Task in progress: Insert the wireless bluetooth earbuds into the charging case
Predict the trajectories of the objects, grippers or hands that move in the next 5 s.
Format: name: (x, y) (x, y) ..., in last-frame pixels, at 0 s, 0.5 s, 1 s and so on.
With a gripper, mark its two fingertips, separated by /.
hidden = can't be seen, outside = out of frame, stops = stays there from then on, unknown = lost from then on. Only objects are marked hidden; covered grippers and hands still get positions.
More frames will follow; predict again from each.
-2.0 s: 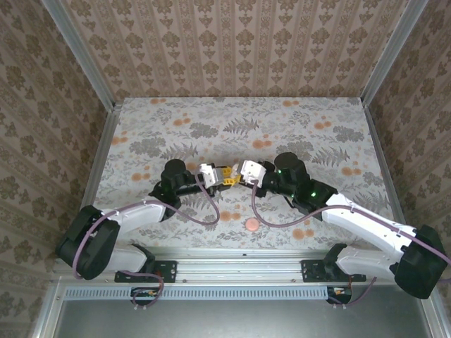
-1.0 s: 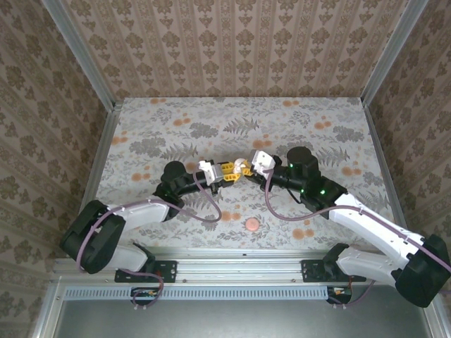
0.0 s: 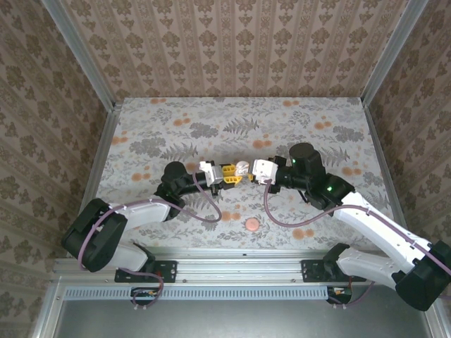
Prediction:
robot's right gripper: (248, 172)/(249, 168) (249, 172)/(250, 168) (254, 172)/(255, 167) (250, 176)/(250, 172) (246, 178)/(245, 174) (246, 176)/(246, 172) (247, 176)/(246, 172) (247, 177)/(246, 174) stops

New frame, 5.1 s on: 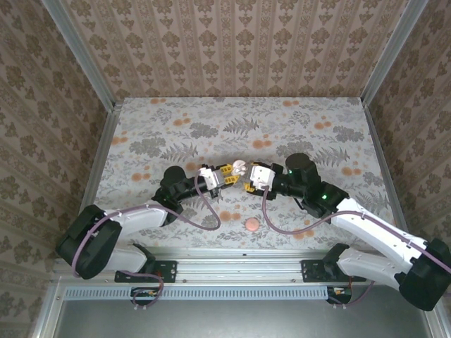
robot's right gripper: (245, 182)/(248, 170) (241, 181)/(244, 170) (242, 183)/(244, 172) (248, 178)/(252, 168) (254, 174)/(261, 164) (254, 184)/(262, 170) (247, 188)/(252, 175) (244, 183)/(249, 170) (243, 181)/(247, 169) (240, 180)/(243, 169) (238, 180)/(241, 170)

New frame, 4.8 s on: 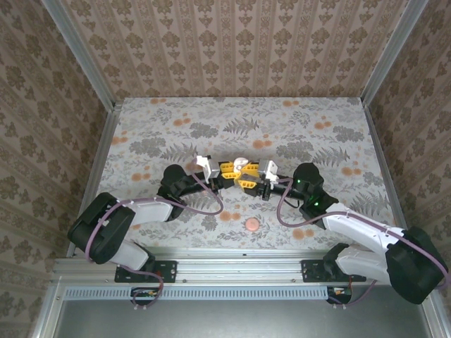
white round charging case: (240, 165) (240, 165) (240, 168) (242, 172) (247, 173) (247, 165) stops
white earbud: (240, 168) (240, 168) (241, 170) (243, 175) (248, 176) (249, 168) stops
white earbud: hidden hidden hidden hidden hidden (288, 183) (288, 183) (288, 183) (288, 183) (288, 183) (280, 178)
robot's left gripper: (239, 169)/(241, 173) (239, 169)/(241, 173) (239, 170)/(240, 174) (240, 179)/(241, 182) (245, 175)/(246, 179) (245, 168)/(246, 171) (242, 167)/(243, 171) stops
robot's right gripper: (238, 180)/(241, 170) (239, 179)/(243, 168) (264, 176)/(270, 171) (277, 179)/(286, 179) (284, 170)/(293, 173) (285, 174)/(294, 176) (285, 178)/(294, 180) (285, 181)/(292, 183) (286, 182)/(291, 183) (286, 181)/(290, 182) (282, 175)/(285, 176)

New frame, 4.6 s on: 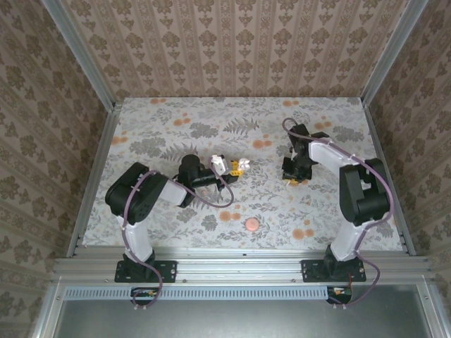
white round charging case: (244, 165) (245, 164) (246, 163) (247, 162) (247, 160) (248, 157) stops
white earbud: (245, 168) (246, 167) (247, 166) (248, 165) (248, 162) (249, 160) stops
white earbud: (288, 183) (277, 176) (266, 168) (254, 161) (253, 158) (251, 155) stops
robot's left gripper: (241, 168)/(243, 171) (241, 166)/(243, 169) (242, 166)/(244, 170) (245, 166)/(246, 169) (247, 164)/(248, 167) (247, 162)/(249, 165) stops
robot's right gripper: (287, 180)/(290, 181) (280, 172)/(283, 173) (271, 164)/(274, 164) (256, 157)/(259, 156) (251, 154)/(253, 153) (253, 154)/(255, 153) (252, 154)/(254, 153) (250, 156)/(253, 154) (247, 158)/(254, 154) (252, 154)/(261, 149) (255, 159)/(264, 154)

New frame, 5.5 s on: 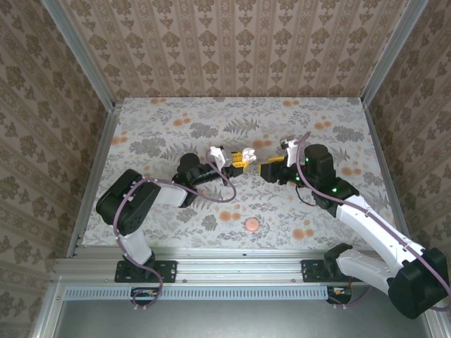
white round charging case: (249, 155) (249, 155) (249, 154) (249, 154) (250, 156) (243, 164) (241, 170) (240, 176) (240, 181) stops
white earbud: (249, 158) (249, 158) (250, 157) (250, 157) (251, 159) (244, 166) (241, 173) (241, 178) (240, 184) (241, 185) hidden
white earbud: (250, 154) (250, 154) (251, 153) (251, 152) (251, 154) (244, 162) (242, 169) (242, 175) (242, 181) (243, 182) hidden
robot's left gripper: (247, 159)/(248, 162) (247, 159)/(248, 162) (248, 159)/(249, 163) (248, 158)/(249, 162) (249, 159)/(250, 162) (242, 168)/(244, 171) (233, 177)/(235, 180) (234, 183)/(236, 186) (238, 186)/(239, 189) stops
robot's right gripper: (259, 165)/(269, 161) (258, 161)/(267, 159) (253, 162)/(261, 161) (258, 158)/(265, 158) (261, 157)/(269, 156) (267, 173)/(275, 172) (269, 191)/(279, 191) (262, 184)/(273, 179) (252, 190)/(257, 174) (245, 194)/(245, 177) (242, 193)/(241, 181)

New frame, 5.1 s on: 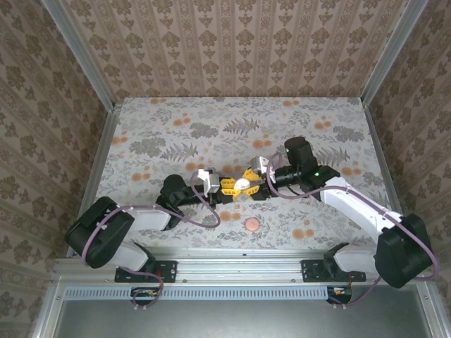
white round charging case: (242, 184) (242, 186) (242, 187) (240, 186) (240, 178) (241, 161) (251, 160) (255, 162) stops
robot's left gripper: (240, 187)/(240, 191) (240, 187)/(241, 191) (240, 187)/(241, 191) (240, 187)/(240, 191) (227, 169)/(236, 184) (207, 161)/(222, 169) (197, 167)/(213, 171) (194, 170)/(210, 173) (191, 173)/(207, 175) (199, 175)/(213, 177) (189, 181)/(202, 179)
robot's right gripper: (243, 193)/(242, 180) (250, 194)/(249, 181) (246, 193)/(245, 183) (245, 187)/(245, 185) (244, 178)/(245, 176) (244, 160)/(246, 160) (252, 158)/(255, 159) (255, 160)/(262, 163) (261, 155)/(271, 157) (259, 186)/(272, 185) (251, 221)/(266, 212)

